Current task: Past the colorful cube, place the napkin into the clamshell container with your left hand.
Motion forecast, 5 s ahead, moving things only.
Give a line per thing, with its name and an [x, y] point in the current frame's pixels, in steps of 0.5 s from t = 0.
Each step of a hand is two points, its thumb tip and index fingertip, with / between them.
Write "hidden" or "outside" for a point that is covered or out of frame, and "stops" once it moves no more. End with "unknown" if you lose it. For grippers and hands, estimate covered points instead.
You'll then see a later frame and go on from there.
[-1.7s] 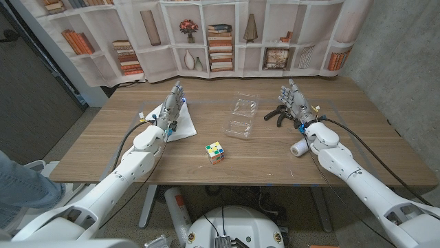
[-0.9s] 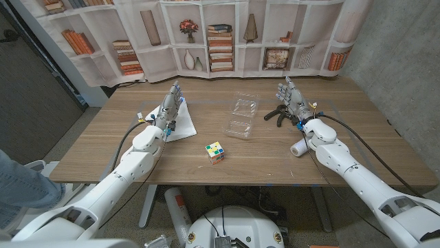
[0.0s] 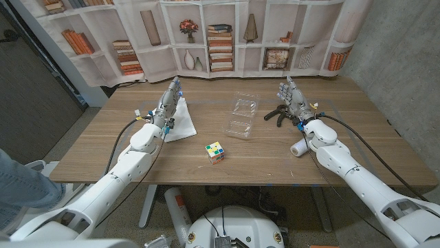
left robot hand: [177, 78]/[179, 83] [175, 76]/[177, 82] [174, 75]/[175, 80] [172, 76]/[172, 80] [168, 78]/[166, 80] [164, 79]/[161, 79] [159, 79]/[156, 78] [156, 79]/[152, 78] [155, 80]/[150, 78] [153, 83]/[147, 79] [153, 83]/[146, 79]

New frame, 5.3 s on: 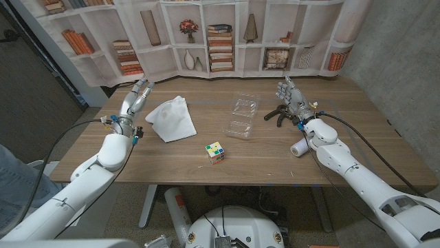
left robot hand: [153, 83]/[145, 79] [152, 83]/[143, 77] [154, 83]/[142, 78] [155, 84]/[143, 78] [158, 87]/[144, 79] [160, 90]/[146, 80] [163, 94]/[146, 81] [164, 97]/[146, 84] [165, 98]/[148, 85] [168, 100]/[151, 86] [172, 103]/[156, 89]

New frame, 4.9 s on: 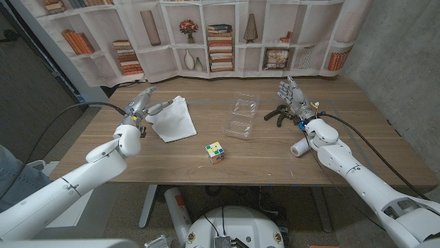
left robot hand: [172, 102]/[155, 88] [174, 105]/[158, 92] [175, 108]/[159, 95] [175, 110]/[160, 97] [175, 112]/[162, 99] [176, 114]/[162, 101] [176, 116]/[163, 103] [176, 118]/[164, 105] [178, 119]/[166, 106] [179, 120]/[168, 107] [178, 122]/[169, 108]

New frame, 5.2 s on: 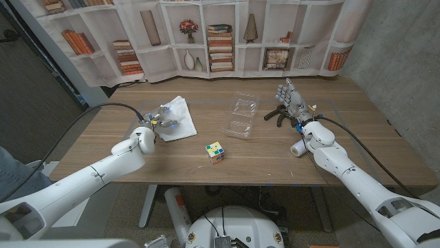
left robot hand: [177, 123]/[169, 109] [174, 125]/[169, 110] [171, 123]/[169, 112] [169, 122]/[169, 113] [169, 121]/[169, 114] [169, 121]/[169, 114] [169, 121]/[169, 114] [169, 120]/[169, 113] [168, 119]/[169, 112] [168, 116]/[169, 110] [168, 114]/[169, 108]

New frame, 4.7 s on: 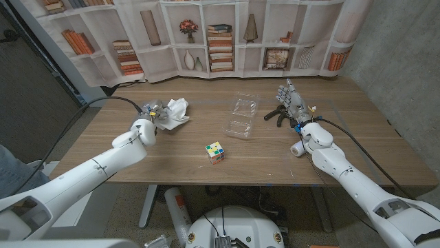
white napkin: [170, 114] [171, 112] [172, 110] [171, 108] [172, 106] [172, 103] [171, 100] [172, 99] [175, 97] [178, 96] [182, 94]
left robot hand: [168, 115]/[168, 109] [168, 113]/[169, 107] [168, 111]/[170, 105] [167, 109]/[169, 103] [167, 107]/[169, 100] [167, 104]/[169, 97] [167, 101]/[169, 94] [168, 100]/[170, 93] [170, 98]/[173, 91] [173, 97]/[176, 90] [176, 95]/[181, 88]

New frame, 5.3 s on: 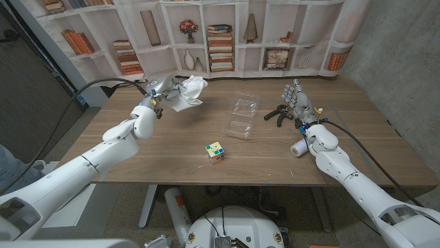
white napkin: [186, 94] [191, 94] [196, 94] [202, 93] [207, 93] [212, 93] [216, 94] [219, 95] [222, 98] [226, 101] [232, 104]
left robot hand: [179, 94]/[184, 87] [185, 93]/[190, 87] [190, 93]/[195, 87] [196, 92]/[201, 87] [201, 91]/[207, 86] [205, 91]/[211, 86] [209, 91]/[215, 87] [212, 93]/[219, 88] [216, 95]/[223, 91] [220, 98]/[227, 93] [225, 100]/[232, 96]

